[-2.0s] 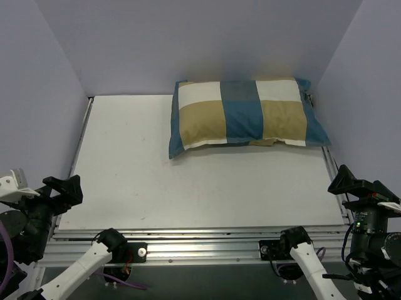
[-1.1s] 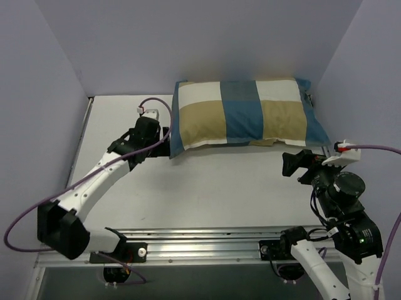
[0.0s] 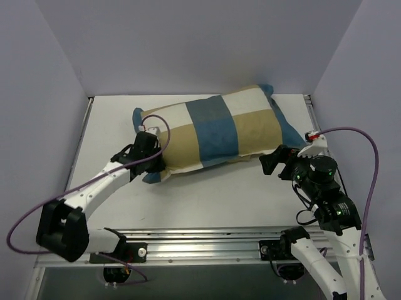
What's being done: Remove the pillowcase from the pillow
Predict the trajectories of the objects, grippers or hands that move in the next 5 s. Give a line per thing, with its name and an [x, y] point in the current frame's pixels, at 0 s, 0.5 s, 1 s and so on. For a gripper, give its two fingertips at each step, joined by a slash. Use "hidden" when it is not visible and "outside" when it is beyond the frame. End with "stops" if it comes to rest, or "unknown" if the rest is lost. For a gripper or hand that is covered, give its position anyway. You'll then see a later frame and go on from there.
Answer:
blue, tan and white checked pillowcase: [214, 133] [197, 141] [197, 141] [199, 145] [201, 149] [223, 158] [225, 173] [197, 178] [189, 175] [185, 164] [182, 160]
robot's left gripper: [164, 166]/[164, 166] [135, 159]/[158, 156] [146, 122]/[168, 121] [152, 143]/[173, 138] [158, 148]/[179, 143] [177, 152]/[198, 147] [161, 159]/[180, 153] [163, 164]/[183, 159] [163, 167]/[181, 161] [160, 134]/[180, 129] [168, 163]/[189, 161]
robot's right gripper: [260, 157]/[281, 159] [250, 165]/[269, 172] [233, 158]/[246, 168] [210, 163]/[222, 170] [215, 165]/[215, 165] [228, 137]/[228, 137] [203, 134]/[211, 134] [219, 141]/[239, 140] [201, 171]/[219, 170] [191, 173]/[210, 169] [234, 150]/[256, 150]

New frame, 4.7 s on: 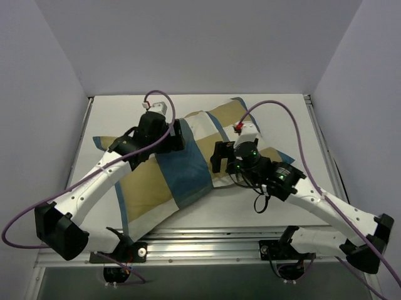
blue, tan and white checked pillowcase: [184, 161] [181, 159] [177, 156] [175, 154] [175, 154] [175, 152] stops
robot's left gripper: [164, 145]/[185, 142] [158, 157]/[178, 153] [152, 147]/[174, 144] [163, 148]/[185, 146] [160, 160]/[181, 158] [172, 159]/[194, 160] [186, 150]/[207, 154] [179, 148]/[201, 150] [164, 150]/[184, 148] [165, 156]/[181, 155] [168, 158]/[184, 156]
robot's right gripper: [212, 159]/[233, 156] [230, 159]/[251, 157] [202, 177]/[222, 172] [219, 155]/[240, 153] [219, 154]/[238, 153] [219, 171]/[238, 170] [220, 164]/[239, 164] [225, 162]/[242, 166] [225, 160]/[241, 165] [219, 162]/[237, 163] [192, 164]/[212, 159]

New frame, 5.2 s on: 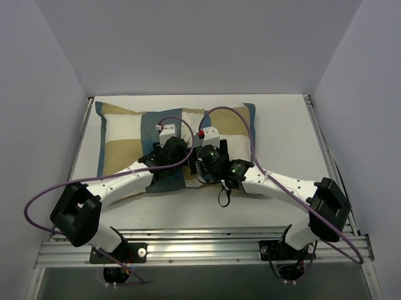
blue, tan and white checked pillowcase: [174, 151] [177, 148] [180, 148] [180, 149] [174, 154] [174, 153] [175, 154] [175, 155] [175, 156] [173, 164] [169, 178]
white pillow: hidden [179, 148] [181, 148] [181, 149] [176, 153] [176, 153] [176, 153] [176, 154] [176, 156] [174, 163] [171, 176]
robot's left gripper: [168, 159]/[184, 156] [175, 159]/[189, 156] [176, 160]/[189, 156] [175, 164]/[188, 162] [190, 155]/[209, 163] [214, 147]/[228, 163] [215, 152]/[221, 157] [218, 157]/[218, 158] [218, 161]/[218, 161] [212, 165]/[212, 165] [198, 169]/[198, 169]
robot's right gripper: [192, 162]/[212, 157] [213, 155]/[217, 155] [242, 153]/[246, 153] [242, 154]/[242, 154] [233, 156]/[233, 156] [233, 160]/[233, 160] [233, 159]/[233, 159] [224, 162]/[230, 161] [222, 162]/[231, 161] [233, 159]/[233, 159] [238, 159]/[238, 159]

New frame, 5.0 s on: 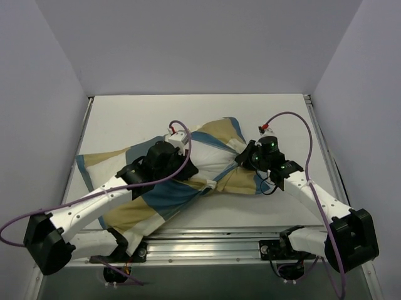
blue, tan and white checked pillowcase: [169, 179] [167, 180] [167, 179] [166, 178] [166, 178] [165, 178] [165, 177] [169, 176] [174, 177] [174, 182] [176, 186]
white pillow: [171, 177] [169, 178] [169, 177] [168, 176] [168, 176] [167, 176] [167, 175] [170, 174] [173, 175] [173, 180] [173, 185]
robot's left gripper: [196, 170]/[196, 170] [190, 172]/[194, 172] [203, 148]/[221, 160] [214, 152]/[229, 167] [220, 157]/[220, 157] [220, 157]/[220, 157] [218, 159]/[218, 159] [201, 157]/[201, 157] [184, 151]/[184, 151] [204, 162]/[204, 162] [215, 180]/[215, 181]
robot's right gripper: [237, 159]/[237, 159] [233, 161]/[233, 161] [232, 156]/[232, 156] [231, 155]/[231, 155] [232, 155]/[232, 155] [230, 160]/[235, 161] [235, 163]/[235, 163] [236, 162]/[236, 162] [239, 164]/[239, 164] [241, 171]/[247, 173] [228, 155]/[243, 153]

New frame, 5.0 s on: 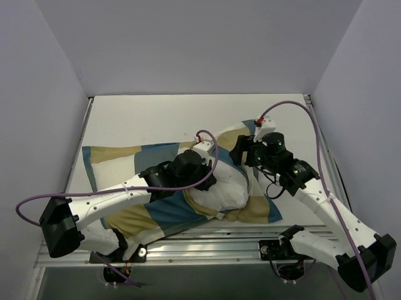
blue, tan and white checked pillowcase: [176, 186] [176, 187] [187, 178] [192, 169] [184, 157] [172, 150] [174, 150] [175, 144] stops
white pillow: [173, 185] [174, 186] [180, 175] [186, 166] [180, 151] [171, 144] [172, 144] [174, 141] stops
robot's left gripper: [215, 180]/[215, 180] [215, 181]/[215, 181] [202, 185]/[202, 185] [184, 187]/[184, 188] [189, 159]/[198, 159] [164, 164]/[186, 162] [137, 177]/[157, 168] [162, 172]/[180, 167] [160, 178]/[177, 174] [158, 182]/[175, 177] [162, 181]/[178, 177]
robot's right gripper: [230, 154]/[245, 152] [232, 154]/[232, 154] [249, 152]/[249, 152] [253, 162]/[253, 162] [271, 136]/[279, 140] [226, 153]/[246, 150] [180, 174]/[199, 160] [192, 178]/[212, 167] [192, 180]/[212, 167] [186, 174]/[204, 161] [196, 168]/[196, 168]

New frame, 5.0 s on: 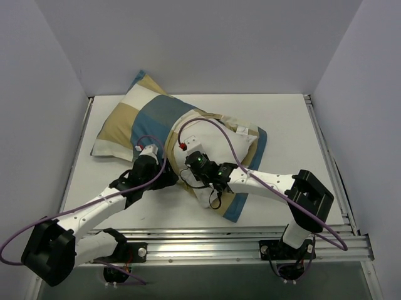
blue, tan and white checked pillowcase: [176, 143] [176, 144] [176, 144] [179, 146] [187, 147] [200, 149] [204, 149] [205, 151] [202, 154] [209, 156] [209, 156]
white pillow: [175, 141] [176, 142] [176, 142] [179, 143] [187, 143] [199, 144] [202, 143] [203, 145] [201, 147] [209, 147] [209, 147]
robot's left gripper: [162, 181]/[178, 177] [169, 176]/[183, 173] [170, 170]/[183, 167] [168, 171]/[179, 167] [168, 171]/[173, 169] [179, 162]/[179, 162] [171, 153]/[172, 152] [157, 150]/[175, 144] [167, 152]/[186, 148] [169, 143]/[190, 145] [196, 158]/[215, 169]
robot's right gripper: [196, 168]/[196, 168] [195, 168]/[195, 168] [193, 168]/[194, 168] [196, 168]/[197, 168] [203, 167]/[203, 167] [207, 166]/[208, 166] [228, 151]/[228, 151] [236, 163]/[248, 162] [199, 189]/[210, 184] [220, 158]/[240, 156] [226, 154]/[247, 153]

